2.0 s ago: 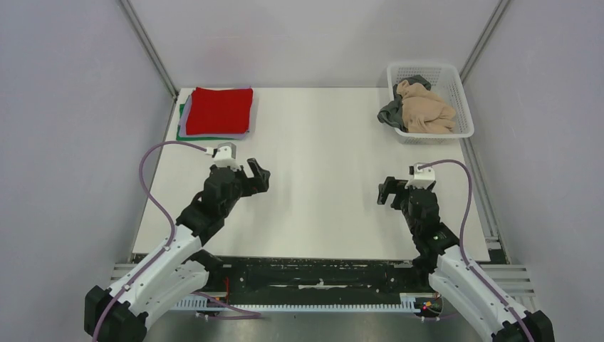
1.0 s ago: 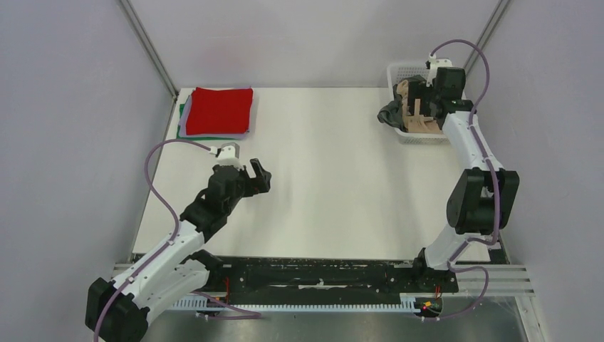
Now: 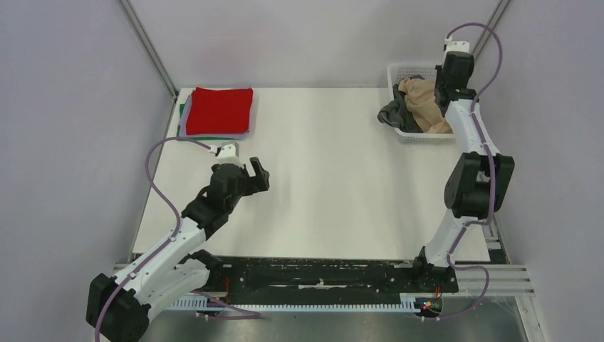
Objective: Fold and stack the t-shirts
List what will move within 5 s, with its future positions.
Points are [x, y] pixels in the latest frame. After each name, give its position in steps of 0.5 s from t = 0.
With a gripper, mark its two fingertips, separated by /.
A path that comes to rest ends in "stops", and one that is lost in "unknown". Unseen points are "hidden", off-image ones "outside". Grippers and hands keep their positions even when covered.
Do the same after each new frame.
tan t-shirt: [426, 106] [460, 48] [338, 92] [321, 175] [323, 178] [323, 177] [327, 175] stops
robot's left gripper: [242, 177]/[267, 172] [241, 176]/[266, 172] [236, 180]/[260, 174] [234, 195]/[257, 185] [238, 209]/[262, 199] [252, 207]/[274, 198] [268, 198]/[276, 195] [275, 195]/[275, 195] [275, 198]/[275, 198] [275, 201]/[275, 201] [269, 205]/[269, 205]
robot's right gripper: [450, 87]/[451, 87] outside [350, 45]/[350, 44] [336, 129]/[336, 129] [341, 153]/[366, 144] [343, 179]/[368, 168] [328, 204]/[349, 187] [307, 221]/[329, 205] [306, 214]/[330, 206] [310, 206]/[330, 202] [342, 201]/[343, 201]

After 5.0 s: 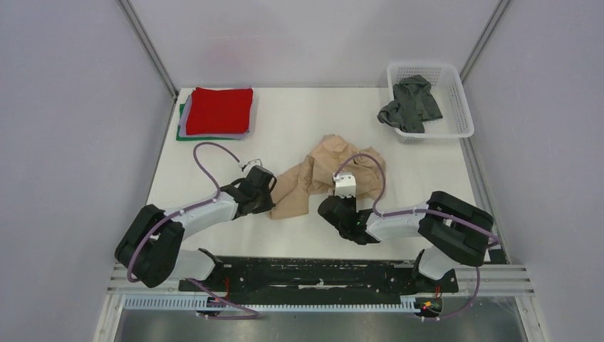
tan t-shirt: [328, 176] [325, 164] [315, 149] [272, 185] [261, 205] [278, 207] [296, 209] [304, 210] stops
robot's left gripper: [270, 205]/[270, 205] [256, 148]/[256, 148] [191, 99]/[191, 99] [67, 119]/[67, 119] [176, 76]/[176, 76] [236, 122]/[242, 120] [238, 121]/[262, 113] [254, 182]/[277, 174] [249, 182]/[271, 173] [245, 174]/[267, 163] [242, 171]/[264, 160]
robot's right gripper: [340, 201]/[340, 201] [388, 159]/[389, 159] [426, 105]/[427, 105] [436, 116]/[437, 115] [392, 116]/[393, 115] [371, 147]/[375, 146] [358, 143]/[384, 139] [346, 175]/[369, 171] [388, 162]/[414, 166] [374, 192]/[399, 194] [365, 226]/[389, 226]

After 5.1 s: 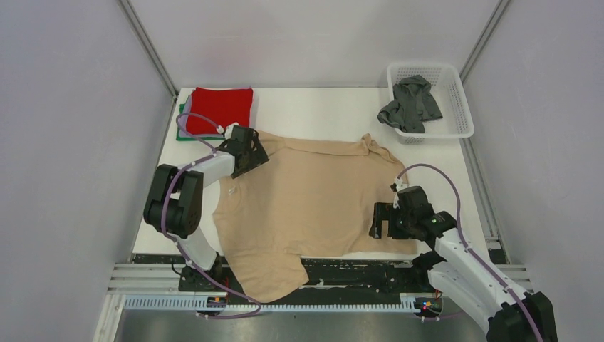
tan t-shirt: [306, 208] [306, 208] [306, 208] [306, 206] [306, 199] [305, 196] stops
robot's left gripper: [242, 171]/[263, 160] [244, 167]/[266, 156] [251, 155]/[271, 145] [257, 143]/[276, 132] [264, 110]/[283, 99] [263, 126]/[283, 117] [260, 135]/[280, 126] [264, 130]/[283, 121] [277, 105]/[293, 95] [284, 97]/[301, 89] [272, 111]/[293, 103]
robot's right gripper: [369, 233]/[394, 234] [365, 202]/[390, 200] [345, 166]/[368, 164] [347, 147]/[371, 147] [356, 115]/[378, 122] [344, 135]/[366, 136] [343, 167]/[366, 165] [344, 168]/[367, 165] stops

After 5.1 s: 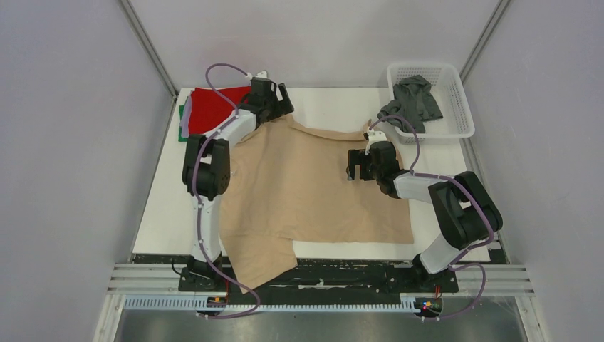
tan t-shirt: [305, 193] [305, 192] [305, 191] [305, 191] [306, 190] [309, 184] [310, 184] [310, 184] [314, 180] [313, 174] [313, 174]
robot's left gripper: [272, 115]/[292, 108] [275, 106]/[294, 98] [271, 87]/[288, 76] [269, 122]/[293, 116] [259, 159]/[281, 152] [255, 159]/[277, 151] [258, 154]/[280, 145] [263, 151]/[284, 143] [270, 138]/[291, 130] [272, 129]/[293, 123] [250, 199]/[277, 195]
robot's right gripper: [348, 169]/[372, 166] [349, 169]/[373, 166] [350, 168]/[375, 165] [351, 158]/[376, 155] [345, 135]/[368, 134] [362, 112]/[385, 115] [349, 123]/[373, 121] [350, 161]/[374, 158] [361, 156]/[385, 156] [361, 149]/[386, 149] [376, 171]/[401, 177]

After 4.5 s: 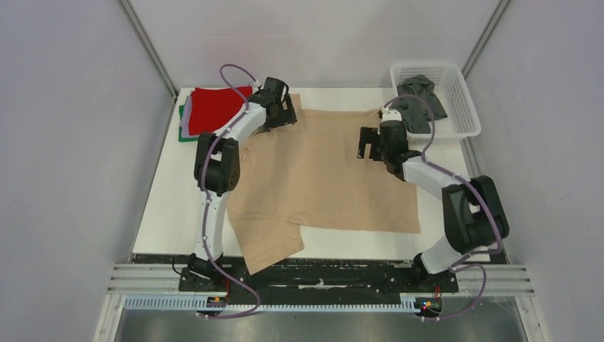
robot's left gripper: [271, 130]/[293, 123] [249, 201]/[276, 197] [241, 260]/[263, 261] [247, 267]/[258, 267] [253, 268]/[262, 268] [262, 269]/[262, 269] [262, 248]/[262, 248] [265, 241]/[265, 241] [265, 245]/[265, 245] [261, 263]/[261, 263] [271, 247]/[271, 247]
robot's right gripper: [361, 148]/[387, 149] [377, 172]/[401, 177] [385, 170]/[411, 178] [389, 172]/[415, 180] [394, 171]/[421, 180] [397, 173]/[423, 182] [403, 185]/[429, 197] [408, 216]/[427, 230] [408, 224]/[413, 228] [415, 226]/[416, 226] [413, 221]/[413, 222]

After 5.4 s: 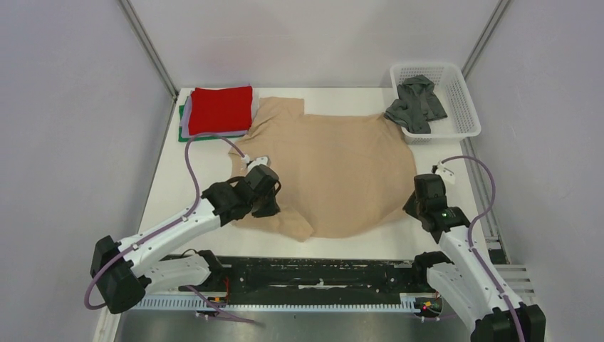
tan t-shirt: [319, 172] [319, 161] [319, 157] [321, 155] [321, 155] [321, 155] [321, 158] [318, 177] [315, 192] [315, 199] [314, 202]
robot's left gripper: [277, 208]/[277, 208] [266, 171]/[266, 171] [266, 152]/[266, 152] [272, 139]/[272, 139] [259, 123]/[283, 121] [260, 157]/[283, 152] [258, 183]/[280, 175] [253, 215]/[274, 205] [248, 228]/[270, 216] [243, 230]/[266, 219] [247, 183]/[271, 171]
robot's right gripper: [409, 204]/[410, 205] [413, 183]/[413, 183] [415, 175]/[415, 175] [416, 176]/[418, 177] [410, 159]/[429, 174] [372, 174]/[398, 179] [368, 189]/[393, 191] [369, 210]/[393, 213] [366, 222]/[391, 225] [364, 242]/[389, 242] [360, 187]/[387, 187]

